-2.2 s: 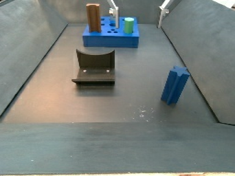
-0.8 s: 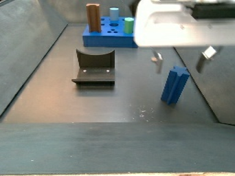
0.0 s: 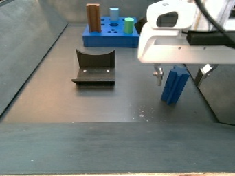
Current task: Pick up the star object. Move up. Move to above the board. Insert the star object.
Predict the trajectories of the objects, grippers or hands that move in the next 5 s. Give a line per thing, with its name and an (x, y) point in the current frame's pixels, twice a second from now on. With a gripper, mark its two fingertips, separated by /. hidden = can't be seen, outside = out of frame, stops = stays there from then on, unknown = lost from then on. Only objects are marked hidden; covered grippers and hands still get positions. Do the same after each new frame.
dark blue star peg: (175, 86) (177, 86) (178, 87) (178, 83) (181, 73) (180, 56) (178, 35) (179, 11) (178, 3) hidden hidden
gripper: (161, 84)/(194, 84) (169, 86)/(184, 86) (169, 87)/(184, 87) (168, 85)/(183, 85) (172, 72)/(188, 72) (168, 56)/(185, 57) (165, 34)/(184, 35) (166, 6)/(188, 7) outside outside outside

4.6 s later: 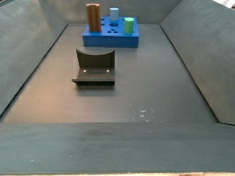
dark blue star peg: hidden hidden hidden hidden hidden hidden (133, 1) (131, 5) (130, 9) (128, 10) (127, 11)
gripper: outside outside outside outside outside outside outside (122, 11)/(130, 11) (123, 13)/(131, 13) (126, 12)/(134, 13) (123, 13)/(131, 13)

